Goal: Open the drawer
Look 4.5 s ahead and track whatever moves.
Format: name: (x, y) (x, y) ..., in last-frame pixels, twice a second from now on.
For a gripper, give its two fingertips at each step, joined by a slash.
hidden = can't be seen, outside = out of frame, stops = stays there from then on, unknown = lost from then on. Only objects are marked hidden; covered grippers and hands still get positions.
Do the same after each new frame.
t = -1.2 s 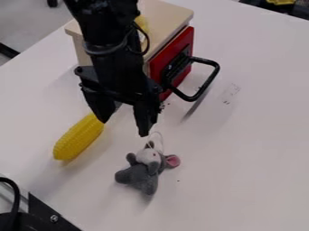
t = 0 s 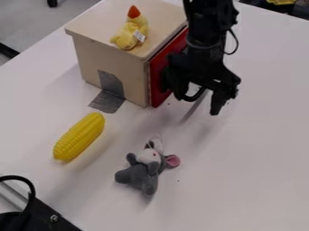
red-fronted wooden drawer: (153, 58) (153, 58) (154, 59) (165, 63) (177, 68) (187, 73) (198, 77) stops
black robot gripper: (179, 99)/(214, 115) (196, 88)/(228, 102) (199, 98)/(216, 106) (211, 105)/(225, 112) (224, 112)/(234, 117) (236, 119)/(247, 125) (248, 125)/(261, 132) (238, 124)/(271, 140) (236, 120)/(272, 134) (240, 96)/(277, 109)

